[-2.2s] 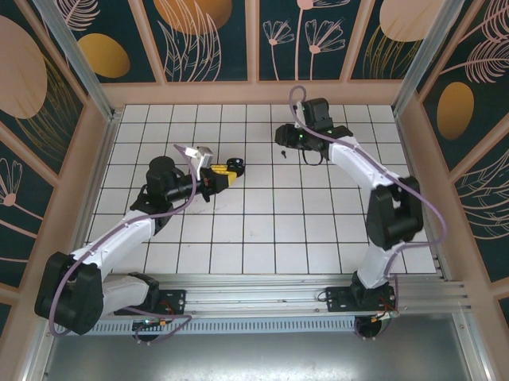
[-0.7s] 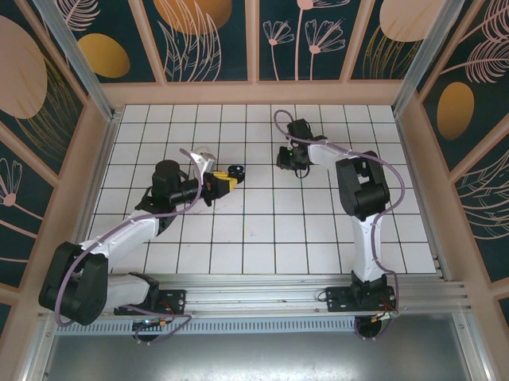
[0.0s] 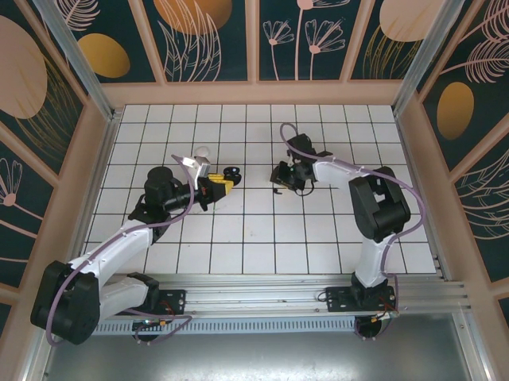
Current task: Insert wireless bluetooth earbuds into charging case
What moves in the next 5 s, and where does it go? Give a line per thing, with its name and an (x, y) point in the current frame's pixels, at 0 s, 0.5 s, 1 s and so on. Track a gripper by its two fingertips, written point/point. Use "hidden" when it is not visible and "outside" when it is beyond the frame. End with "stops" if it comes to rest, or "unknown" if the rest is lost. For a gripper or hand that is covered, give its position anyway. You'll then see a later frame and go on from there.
black round charging case: (232, 176) (232, 176) (232, 176) (232, 176) (232, 176) (232, 176) (232, 176) (232, 176) (240, 168) (246, 160) (245, 157)
robot's left gripper: (229, 179)/(230, 180) (229, 179)/(230, 180) (229, 179)/(230, 180) (229, 179)/(230, 181) (229, 179)/(230, 181) (229, 179)/(230, 181) (229, 179)/(230, 181) (229, 179)/(230, 181) (236, 171)/(237, 172) (244, 161)/(245, 163) (244, 160)/(246, 162)
robot's right gripper: (272, 175)/(279, 179) (274, 179)/(279, 182) (265, 174)/(272, 174) (265, 182)/(272, 181) (266, 183)/(273, 182) (268, 184)/(274, 183) (271, 184)/(275, 184) (276, 171)/(279, 171) (271, 132)/(273, 133) (251, 142)/(252, 142) (252, 138)/(254, 138)

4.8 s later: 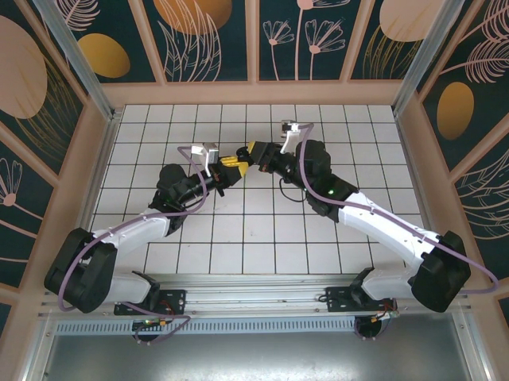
robot's right gripper: (252, 138)/(253, 138) (252, 138)/(253, 138) (251, 144)/(252, 145) (252, 142)/(253, 143) (251, 137)/(252, 137) (250, 138)/(251, 139) (254, 141)/(255, 142) (252, 143)/(253, 144) (252, 145)/(253, 146) (253, 149)/(256, 152) (255, 150)/(262, 155)

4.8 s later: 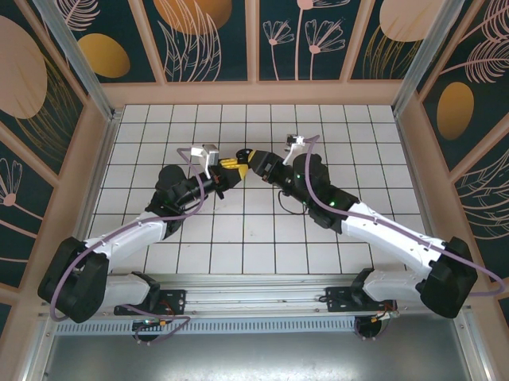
black round charging case: (245, 159) (251, 156) (258, 164) (257, 165) (254, 166) (252, 182) (252, 193) stops
black wireless earbud: hidden (254, 151) (262, 160) hidden hidden hidden hidden hidden hidden hidden hidden
robot's left gripper: (243, 162)/(244, 163) (249, 159)/(250, 161) (255, 167)/(255, 169) (257, 168)/(258, 170) (254, 165)/(255, 167) (247, 184)/(248, 184) (244, 194)/(253, 195) (211, 153)/(235, 158) (130, 168)/(160, 163) (135, 177)/(163, 172) (136, 174)/(164, 170)
robot's right gripper: (252, 148)/(257, 152) (271, 138)/(279, 144) (273, 139)/(279, 144) (253, 142)/(257, 145) (259, 144)/(265, 144) (296, 151)/(308, 157) (328, 156)/(345, 167) (357, 163)/(381, 178) (358, 164)/(381, 175) (349, 165)/(374, 172) (349, 165)/(374, 172)

